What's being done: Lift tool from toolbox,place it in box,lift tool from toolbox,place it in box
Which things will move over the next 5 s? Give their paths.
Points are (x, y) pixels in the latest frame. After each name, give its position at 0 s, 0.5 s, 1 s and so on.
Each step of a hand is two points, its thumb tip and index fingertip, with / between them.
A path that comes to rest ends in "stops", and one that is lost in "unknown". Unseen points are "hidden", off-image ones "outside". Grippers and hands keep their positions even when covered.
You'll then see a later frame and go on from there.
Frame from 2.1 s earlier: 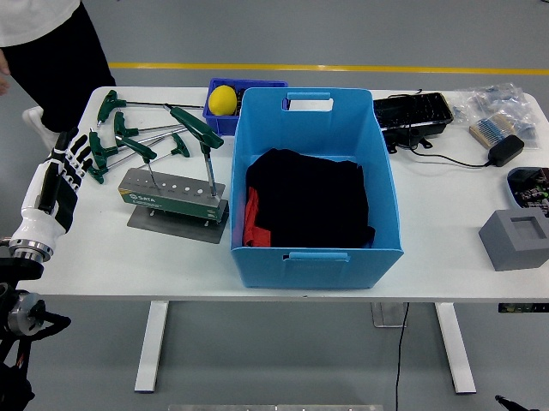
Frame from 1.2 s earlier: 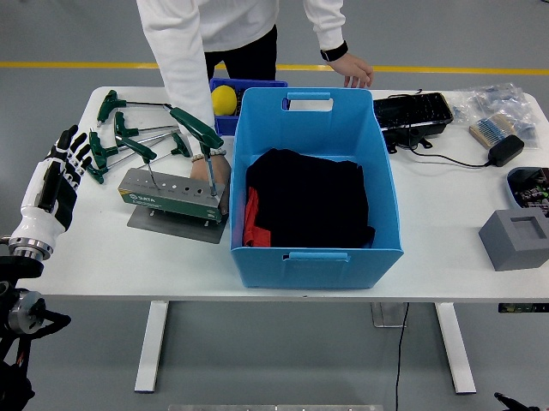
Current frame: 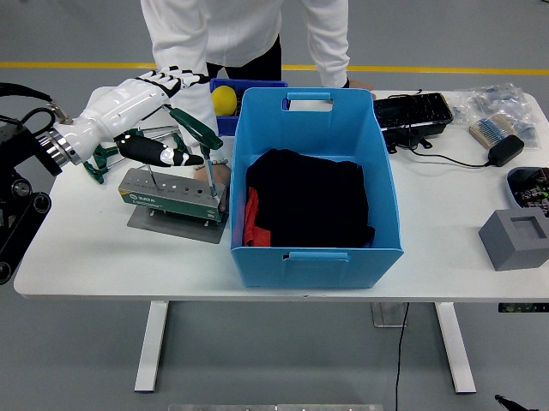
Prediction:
large green T-handle hex key: (200, 150) (200, 150) (201, 150) (201, 150) (201, 150) (202, 150) (204, 151) (206, 145) (209, 135) (214, 125) (225, 114)
left robot hand: (202, 160)/(208, 79) (220, 192)/(253, 128) (214, 170)/(226, 127) (209, 169)/(211, 123) (217, 171)/(214, 126) (228, 168)/(217, 128) (233, 167)/(218, 129) (238, 160)/(220, 121) (238, 150)/(222, 109) (238, 134)/(226, 93) (249, 115)/(237, 74)
human hand on the right: (347, 92)/(365, 96) (347, 92)/(365, 96) (347, 92)/(365, 96) (347, 92)/(365, 96) (347, 92)/(365, 96) (347, 92)/(365, 96) (347, 92)/(365, 96) (347, 92)/(365, 96) (347, 92)/(365, 96) (350, 84)/(368, 89) (340, 84)/(364, 95)

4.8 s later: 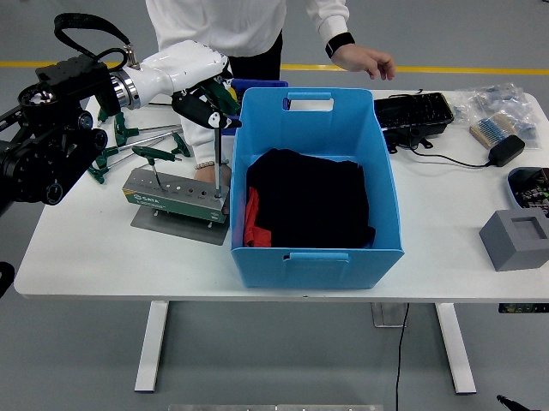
large green T-handle hex key: (218, 121) (237, 103) (286, 90) (323, 158) (308, 180) (267, 184) (256, 185) stops
small green T-handle hex key: (156, 164) (150, 163) (150, 162) (150, 162) hidden hidden hidden hidden (145, 158) stops
left robot hand: (241, 124)/(230, 86) (262, 100)/(248, 57) (312, 92)/(299, 46) (346, 158)/(341, 117) (320, 186)/(319, 147) (329, 168)/(331, 133) (357, 157)/(369, 109) (239, 113)/(231, 76) (83, 82)/(59, 73) (96, 152)/(103, 147) (113, 145)/(126, 168)
right robot hand: (511, 409)/(498, 396) (512, 409)/(498, 399) (511, 409)/(498, 395) (504, 407)/(498, 390) (507, 398)/(499, 381) (507, 398)/(498, 380) (506, 406)/(498, 388) (509, 409)/(498, 392) (511, 409)/(497, 396) stops
human hand on the left: (212, 188)/(226, 211) (209, 189)/(223, 212) (209, 189)/(222, 212) (209, 189)/(222, 212) (212, 172)/(199, 180) (197, 174)/(186, 182) outside outside (194, 176)/(184, 183) stops
human hand on the right: (356, 70)/(374, 78) (316, 104)/(348, 121) (317, 99)/(349, 111) (331, 70)/(371, 77) (335, 82)/(361, 85) (331, 89)/(352, 91) (329, 91)/(350, 92) (327, 97)/(350, 93) (326, 102)/(350, 94) stops

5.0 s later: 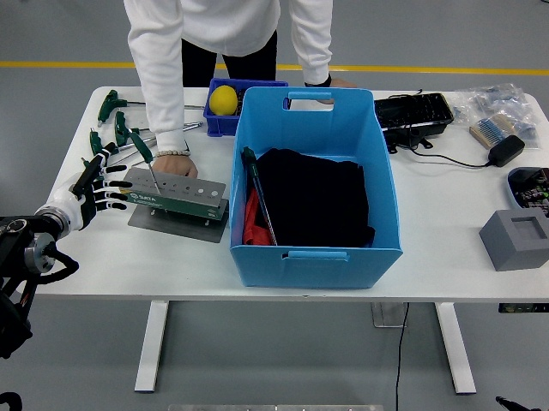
small green T-handle hex key: (145, 158) (145, 158) (145, 158) (148, 153) (165, 120) (211, 79) (279, 142) (308, 200) (320, 226) stops
left robot hand: (113, 145)/(126, 168) (116, 148)/(146, 167) (120, 141)/(159, 158) (129, 121)/(166, 143) (142, 78)/(181, 105) (189, 25)/(232, 59) (283, 95)/(286, 131) (316, 145)/(296, 160) (325, 129)/(311, 121) (294, 87)/(303, 63) (165, 114)/(191, 101)
human hand on the left: (196, 176)/(184, 184) (196, 176)/(184, 184) (196, 176)/(184, 184) (195, 175)/(184, 183) (192, 173)/(178, 178) (156, 127)/(131, 137) outside outside outside outside outside
human hand on the right: (326, 102)/(350, 94) (326, 102)/(350, 94) (326, 102)/(350, 94) (326, 102)/(350, 94) (326, 102)/(350, 94) (326, 102)/(350, 94) (317, 83)/(333, 83) (223, 53)/(237, 55) (130, 40)/(143, 41) (2, 69)/(9, 65) outside

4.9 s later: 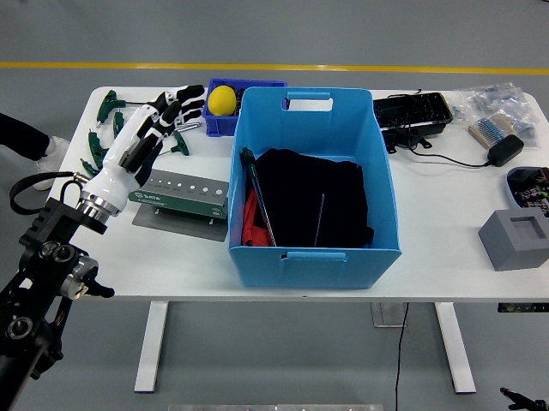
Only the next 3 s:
left robot hand: (178, 104)/(203, 88) (114, 157)/(140, 152) (106, 142)/(133, 141) (96, 133)/(124, 133) (90, 133)/(115, 133) (87, 132)/(112, 132) (82, 129)/(109, 128)

